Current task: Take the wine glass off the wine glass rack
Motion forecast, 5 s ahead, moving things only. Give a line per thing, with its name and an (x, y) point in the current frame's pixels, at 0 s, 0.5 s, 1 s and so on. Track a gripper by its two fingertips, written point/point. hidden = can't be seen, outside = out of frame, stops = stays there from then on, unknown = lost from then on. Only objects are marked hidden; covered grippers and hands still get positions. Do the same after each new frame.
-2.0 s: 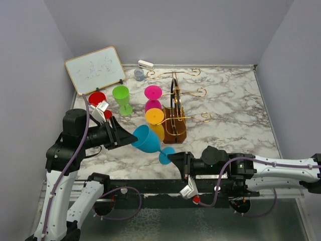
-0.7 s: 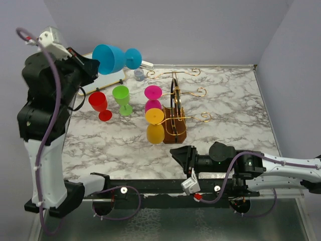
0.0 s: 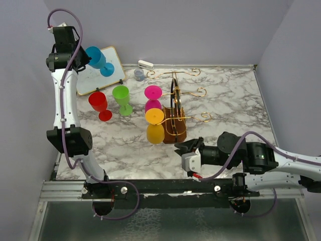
blue wine glass: (99, 60) (103, 79) (106, 89) stops
robot's left gripper: (85, 60)/(85, 60) (92, 78)/(92, 78) (95, 85)/(96, 85) (88, 80)/(91, 79) (86, 89)/(90, 87) (106, 103)/(108, 102) (109, 106)/(112, 105) (111, 112)/(113, 111) (111, 114)/(114, 113) stops
robot's right gripper: (174, 149)/(174, 145) (167, 142)/(168, 138) (168, 138)/(169, 134) (160, 138)/(162, 130) (137, 84)/(144, 75) (149, 75)/(154, 72) (153, 82)/(158, 80) (156, 87)/(162, 85) (156, 88)/(161, 86) (155, 90)/(160, 89) (155, 92)/(156, 91)

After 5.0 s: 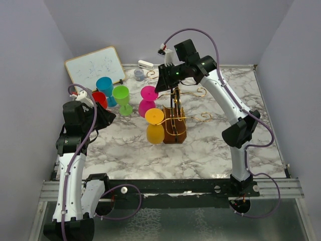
pink wine glass: (147, 103) (152, 99) (156, 99) (156, 98) (160, 94) (151, 86) (141, 84) (146, 69) (166, 88) (161, 122) (155, 134)
robot's left gripper: (112, 115)/(115, 115) (112, 115)/(115, 115) (113, 116)/(115, 115) (113, 116)/(115, 115) (113, 116)/(115, 115) (113, 116)/(115, 115) (113, 116)/(115, 115) (112, 107)/(115, 106) (121, 83)/(123, 82) (130, 96)/(131, 95) (131, 118)/(134, 115)
robot's right gripper: (155, 92)/(156, 91) (151, 90)/(152, 90) (150, 94)/(151, 93) (151, 93)/(151, 92) (159, 87)/(159, 87) (150, 79)/(150, 79) (146, 77)/(146, 77) (157, 85)/(157, 84) (174, 119)/(174, 118) (173, 148)/(173, 147) (170, 158)/(170, 157)

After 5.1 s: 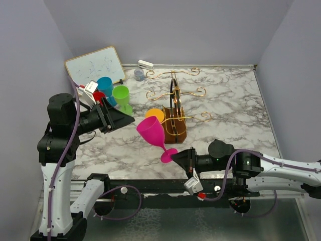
pink wine glass: (154, 136) (153, 138) (151, 139) (147, 142) (143, 138) (127, 116) (120, 90) (117, 68) (121, 63) (124, 72) (127, 79)
robot's left gripper: (131, 120)/(134, 118) (132, 133)/(136, 130) (132, 135)/(136, 132) (132, 137)/(136, 134) (132, 138)/(132, 138) (111, 115)/(111, 115) (104, 93)/(104, 93) (99, 66)/(99, 66) (109, 62)/(109, 62) (114, 68)/(114, 68) (116, 74)/(116, 74)
robot's right gripper: (170, 158)/(170, 157) (169, 159)/(169, 159) (167, 159)/(167, 159) (164, 160)/(164, 160) (165, 158)/(163, 156) (174, 159)/(170, 153) (174, 157)/(171, 152) (171, 153)/(169, 147) (167, 146)/(167, 139) (172, 144)/(173, 138) (172, 144)/(172, 138)

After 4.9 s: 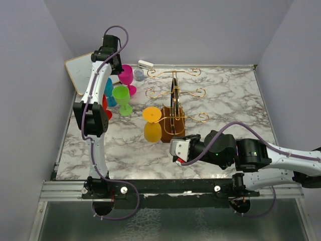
yellow wine glass: (152, 126) (152, 126) (152, 126) (152, 126) (152, 126) (152, 126) (152, 126) (152, 126) (152, 126) (156, 119) (151, 118)
robot's left gripper: (116, 74)/(116, 74) (116, 76)/(118, 76) (110, 71)/(112, 71) (107, 90)/(109, 89) (109, 109)/(111, 108) (113, 119)/(115, 118) (115, 123)/(117, 122) (115, 125)/(117, 124) stops
robot's right gripper: (172, 144)/(172, 138) (173, 145)/(174, 138) (162, 136)/(165, 124) (150, 93)/(156, 85) (158, 102)/(162, 100) (159, 99)/(163, 100) (159, 106)/(164, 106) (156, 112)/(161, 112) (155, 114)/(158, 114) (155, 113)/(156, 113) (151, 113)/(151, 113)

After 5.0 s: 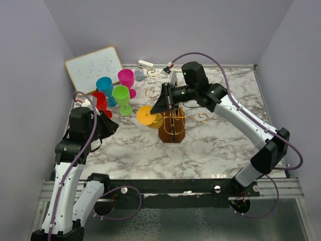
yellow wine glass: (151, 118) (153, 121) (160, 116) (146, 110) (139, 89) (143, 104) (150, 123) (156, 141) (156, 136) (155, 137) (153, 139)
robot's left gripper: (116, 126)/(118, 125) (117, 126)/(119, 125) (117, 125)/(119, 125) (117, 125)/(119, 125) (116, 126)/(118, 125) (116, 104)/(118, 103) (131, 112)/(133, 111) (134, 125)/(138, 123) (134, 136)/(138, 134) stops
robot's right gripper: (151, 113)/(151, 113) (153, 117)/(153, 117) (159, 112)/(159, 112) (146, 105)/(146, 105) (144, 90)/(144, 90) (190, 138)/(190, 137) (184, 154)/(184, 154) (177, 157)/(176, 156) (175, 151)/(175, 151) stops

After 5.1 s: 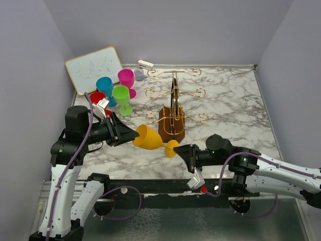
yellow wine glass: (153, 140) (153, 137) (154, 134) (153, 134) (150, 132) (140, 126) (130, 122) (122, 117) (114, 112) stops
robot's left gripper: (136, 137)/(139, 134) (135, 136)/(138, 133) (132, 135)/(136, 132) (132, 136)/(137, 133) (133, 135)/(136, 133) (130, 131)/(130, 131) (109, 115)/(109, 115) (95, 107)/(95, 107) (96, 102)/(96, 102) (102, 117)/(102, 117) (104, 111)/(104, 111)
robot's right gripper: (173, 150)/(173, 150) (172, 148)/(172, 148) (174, 145)/(173, 145) (172, 146)/(172, 145) (171, 145)/(171, 145) (173, 144)/(170, 142) (176, 143)/(174, 140) (174, 138)/(173, 134) (181, 67)/(185, 63) (176, 84)/(181, 82) (179, 101)/(183, 98)

